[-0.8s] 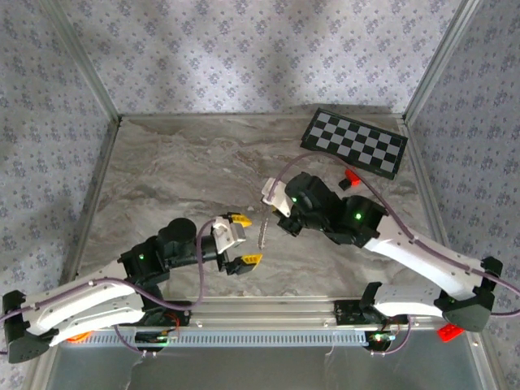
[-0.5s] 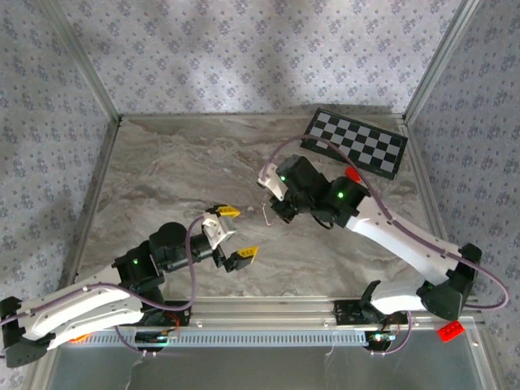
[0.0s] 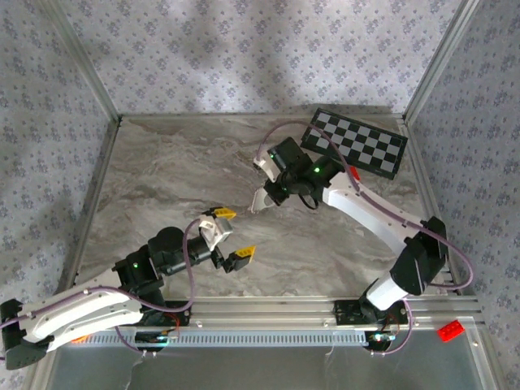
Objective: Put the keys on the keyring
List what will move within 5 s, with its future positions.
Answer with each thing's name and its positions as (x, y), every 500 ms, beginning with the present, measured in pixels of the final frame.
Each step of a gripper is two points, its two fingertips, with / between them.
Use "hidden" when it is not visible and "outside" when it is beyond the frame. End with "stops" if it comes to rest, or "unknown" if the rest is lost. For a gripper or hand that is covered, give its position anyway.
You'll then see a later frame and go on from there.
metal keyring plate with small rings: (262, 200) (259, 197) (257, 205) (257, 216) (257, 222) stops
robot's left gripper: (235, 215)/(253, 244) (239, 218)/(256, 247) (240, 217)/(257, 247) (240, 216)/(257, 246) (239, 216)/(256, 245) (236, 216)/(255, 245) (236, 216)/(254, 244) (234, 215)/(253, 243) (221, 208)/(245, 229) (181, 199)/(212, 203) (169, 194)/(200, 198)
robot's right gripper: (271, 186)/(271, 186) (267, 183)/(267, 183) (272, 197)/(273, 196) (273, 220)/(273, 220) (272, 236)/(273, 236) (277, 249)/(277, 249) (279, 254)/(280, 254) (278, 255)/(284, 252) (278, 244)/(292, 234) (305, 221)/(334, 210) (339, 200)/(372, 199)

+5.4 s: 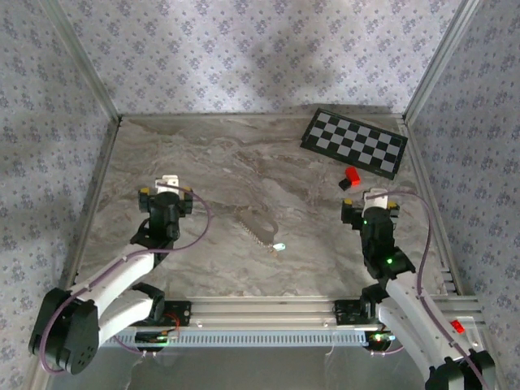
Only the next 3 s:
robot's left gripper: (149, 190)/(180, 189) (135, 198)/(165, 193) (135, 198)/(164, 193) (137, 192)/(166, 187) stops
robot's right gripper: (351, 201)/(383, 203) (351, 203)/(381, 205) (348, 204)/(378, 206) (343, 198)/(372, 197) (341, 192)/(370, 190) (347, 186)/(375, 187) (350, 184)/(378, 187)

